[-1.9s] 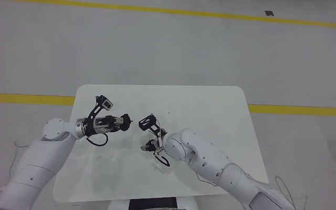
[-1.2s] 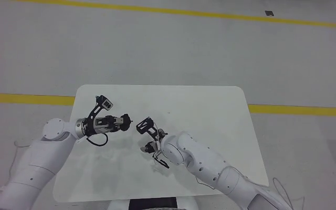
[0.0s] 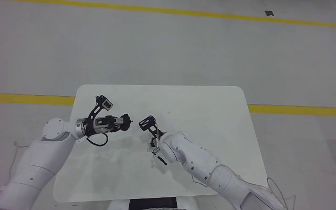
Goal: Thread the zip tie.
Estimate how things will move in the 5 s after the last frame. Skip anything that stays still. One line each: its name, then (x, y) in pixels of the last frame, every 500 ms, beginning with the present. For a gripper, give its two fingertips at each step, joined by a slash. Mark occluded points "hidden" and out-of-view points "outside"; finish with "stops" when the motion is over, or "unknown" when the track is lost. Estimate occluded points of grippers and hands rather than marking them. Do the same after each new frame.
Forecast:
right gripper: (151, 140)/(154, 136) (152, 140)/(155, 136) (152, 140)/(155, 136) (154, 139)/(156, 136) (153, 139)/(156, 136) (153, 138)/(155, 136) (153, 135)/(154, 134) (154, 126)/(156, 124) (156, 116)/(158, 115) (156, 110)/(158, 109) (154, 110)/(156, 108)

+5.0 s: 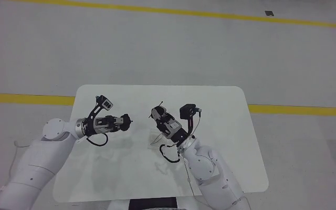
black zip tie: (129, 122) (129, 121) (130, 121) (138, 126) stops
black zip tie: (155, 109) (156, 109) (157, 109) (157, 109) (157, 109) (157, 109) (157, 109) (156, 112) (154, 115) (152, 117) (151, 119)
left gripper: (129, 121)/(130, 123) (129, 120)/(130, 123) (130, 120)/(130, 122) (138, 125)/(139, 127) stops
right gripper: (154, 110)/(156, 108) (154, 109)/(156, 108) (155, 109)/(157, 108) (155, 109)/(157, 108) (155, 109)/(157, 108) (155, 109)/(157, 108) (155, 109)/(157, 108) (153, 112)/(156, 110) (152, 114)/(154, 113) (150, 117)/(153, 115) (149, 119)/(151, 118)

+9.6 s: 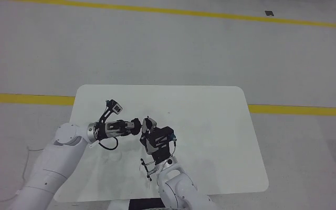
right gripper: (144, 120)/(146, 119) (145, 120)/(147, 119) (145, 120)/(147, 119) (145, 120)/(147, 119) (142, 121)/(147, 119) (137, 122)/(155, 116) (139, 120)/(155, 115) (143, 118)/(154, 115) (148, 118)/(149, 117) (146, 118)/(148, 117) (141, 120)/(150, 117)

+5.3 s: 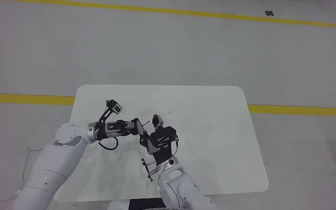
black zip tie: (140, 126) (140, 126) (140, 126) (140, 126) (140, 126) (140, 126) (140, 126) (140, 126) (140, 126) (135, 128) (133, 126)
black zip tie: (142, 125) (142, 125) (143, 125) (143, 125) (141, 127) (140, 127) (140, 127) (140, 127) (140, 127) (136, 127) (134, 124)
left gripper: (140, 125)/(141, 127) (140, 125)/(141, 127) (140, 125)/(141, 127) (140, 125)/(141, 127) (140, 125)/(141, 127) (140, 125)/(141, 127) (140, 125)/(141, 127) (140, 125)/(141, 127) (140, 125)/(141, 127) (134, 127)/(135, 129) (132, 125)/(132, 127)
right gripper: (138, 122)/(155, 116) (143, 122)/(154, 118) (146, 120)/(151, 119) (146, 120)/(148, 120) (144, 121)/(146, 120) (143, 122)/(145, 121) (142, 124)/(148, 122) (141, 131)/(165, 123) (139, 133)/(168, 123) (144, 136)/(160, 131) (147, 134)/(157, 133)

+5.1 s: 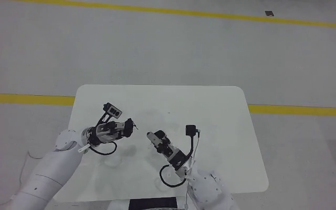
right gripper: (148, 133)/(157, 133) (151, 127)/(146, 139) (145, 124)/(138, 136) (138, 122)/(135, 128) (137, 120)/(136, 125) (138, 120)/(137, 124) (140, 120)/(139, 124) stops

